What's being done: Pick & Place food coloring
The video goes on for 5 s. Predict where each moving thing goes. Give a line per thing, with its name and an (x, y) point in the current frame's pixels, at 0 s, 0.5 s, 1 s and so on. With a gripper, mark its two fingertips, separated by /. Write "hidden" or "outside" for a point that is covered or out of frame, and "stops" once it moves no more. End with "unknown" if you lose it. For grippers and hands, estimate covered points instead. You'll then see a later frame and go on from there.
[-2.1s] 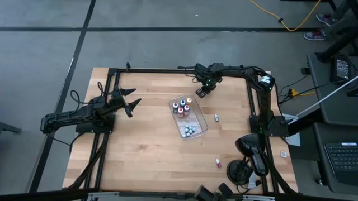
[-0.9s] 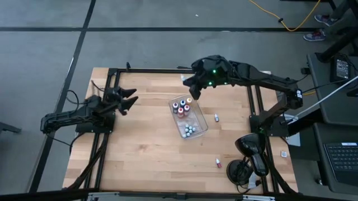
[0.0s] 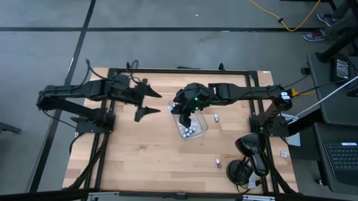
small dark teal food coloring bottle: (171, 108) (171, 109) (171, 110) (171, 110) (172, 111) (178, 118) hidden hidden hidden hidden hidden
robot's left gripper: (162, 97)/(160, 110) (173, 104)/(172, 116) (172, 106)/(172, 114) (172, 111)/(171, 113) (173, 110)/(173, 113) (179, 118)/(179, 120) (181, 119)/(181, 121) (183, 120)/(183, 122) (184, 122)/(184, 124) stops
robot's right gripper: (172, 112)/(173, 110) (172, 113)/(172, 111) (172, 114)/(172, 112) (172, 115)/(172, 112) (187, 112)/(189, 103) (202, 101)/(208, 90) (204, 107)/(208, 96) (204, 107)/(208, 96) (204, 105)/(209, 94) stops

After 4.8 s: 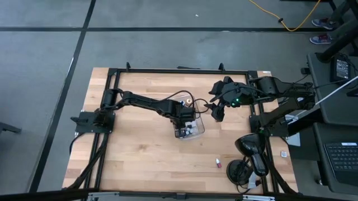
small blue food coloring bottle: hidden (216, 118) (216, 118) (216, 118) (216, 118) (216, 118) (216, 118) hidden hidden hidden (195, 101)
robot's left gripper: (183, 123)/(183, 125) (182, 123)/(182, 125) (183, 121)/(184, 127) (190, 113)/(193, 122) (184, 99)/(185, 111) (177, 94)/(177, 107) (177, 95)/(177, 108) (177, 95)/(177, 108) (177, 95)/(177, 108) (173, 87)/(172, 99) (168, 88)/(166, 99)
robot's right gripper: (205, 105)/(210, 94) (206, 105)/(210, 93) (208, 101)/(214, 90) (221, 91)/(231, 85) (217, 102)/(227, 99) (214, 117)/(222, 115) (213, 120)/(221, 119) (211, 121)/(219, 119) (215, 122)/(218, 121) (209, 112)/(211, 112) (198, 99)/(199, 98)

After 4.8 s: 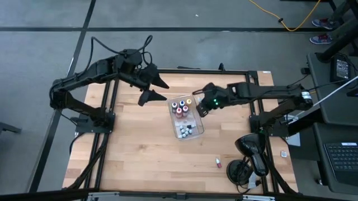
small blue food coloring bottle: (200, 101) (188, 100) (178, 101) (174, 104) (173, 104) (173, 104) (176, 105) (180, 106) (182, 107) hidden hidden
robot's left gripper: (169, 88)/(167, 98) (170, 90)/(167, 101) (174, 96)/(172, 106) (176, 98)/(173, 108) (174, 100)/(172, 107) (173, 102)/(172, 106) (173, 103)/(172, 105) (175, 97)/(175, 99) (187, 109)/(187, 111) (193, 115)/(193, 115) (194, 115)/(194, 115)
robot's right gripper: (201, 105)/(202, 104) (191, 100)/(192, 98) (177, 106)/(179, 104) (175, 108)/(176, 106) (173, 109)/(174, 107) (173, 109)/(174, 107) (173, 110)/(174, 107) (187, 109)/(193, 100) (207, 95)/(216, 85) stops

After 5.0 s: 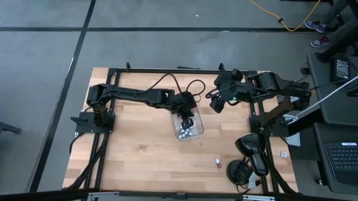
robot's left gripper: (194, 115)/(194, 115) (201, 122)/(201, 123) (193, 100)/(194, 106) (180, 90)/(181, 99) (177, 84)/(177, 93) (174, 86)/(174, 95) stops
robot's right gripper: (209, 94)/(217, 83) (208, 94)/(217, 82) (206, 98)/(214, 88) (209, 108)/(219, 102) (212, 133)/(222, 128) (212, 149)/(222, 144) (214, 160)/(225, 154) (214, 167)/(224, 160) (214, 170)/(224, 165) (217, 169)/(221, 167) (217, 168)/(217, 168)

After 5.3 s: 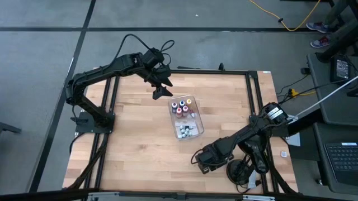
robot's right gripper: (214, 170)/(217, 168) (215, 163)/(223, 161) (213, 161)/(222, 162) (211, 161)/(221, 164) (210, 160)/(219, 162) (220, 159)/(225, 152) (228, 164)/(226, 154) (225, 165)/(223, 156) (227, 165)/(225, 155) (225, 164)/(224, 160) (216, 165)/(216, 162)

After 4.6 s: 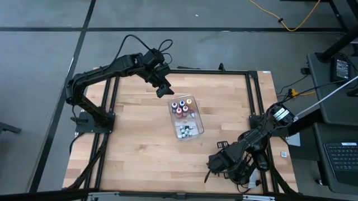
robot's left gripper: (171, 86)/(174, 93) (169, 88)/(171, 96) (163, 81)/(162, 90) (160, 61)/(157, 73) (162, 49)/(159, 62) (174, 47)/(168, 62) (178, 50)/(171, 65) (177, 52)/(172, 63) (175, 52)/(170, 61) (176, 53)/(172, 61) (175, 56)/(174, 59)
robot's right gripper: (225, 164)/(225, 161) (211, 164)/(212, 162) (182, 136)/(183, 134) (170, 93)/(171, 91) (170, 64)/(171, 62) (172, 55)/(174, 52) stops

